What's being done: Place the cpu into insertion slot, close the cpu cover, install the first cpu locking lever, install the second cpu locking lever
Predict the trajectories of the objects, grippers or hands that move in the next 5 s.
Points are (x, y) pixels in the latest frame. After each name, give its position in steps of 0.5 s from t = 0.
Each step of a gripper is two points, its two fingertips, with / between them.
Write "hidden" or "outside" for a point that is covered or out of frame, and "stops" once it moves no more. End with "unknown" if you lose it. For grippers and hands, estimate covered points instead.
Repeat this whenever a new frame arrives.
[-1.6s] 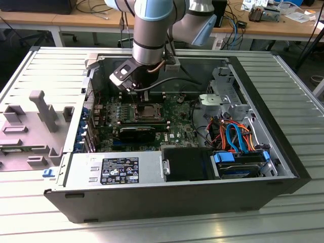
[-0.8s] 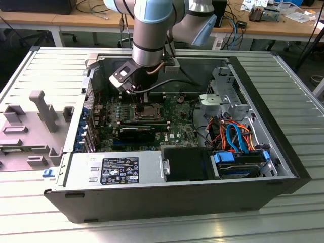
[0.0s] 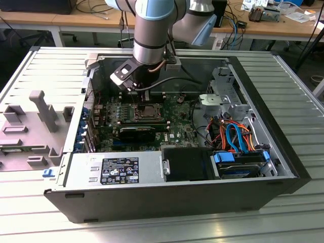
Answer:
gripper: (141, 109)/(141, 109) (143, 107)/(143, 107) (143, 102)/(143, 102) (143, 100)/(143, 100) (143, 99)/(143, 99) (144, 99)/(144, 99) (147, 99)/(147, 99) stops

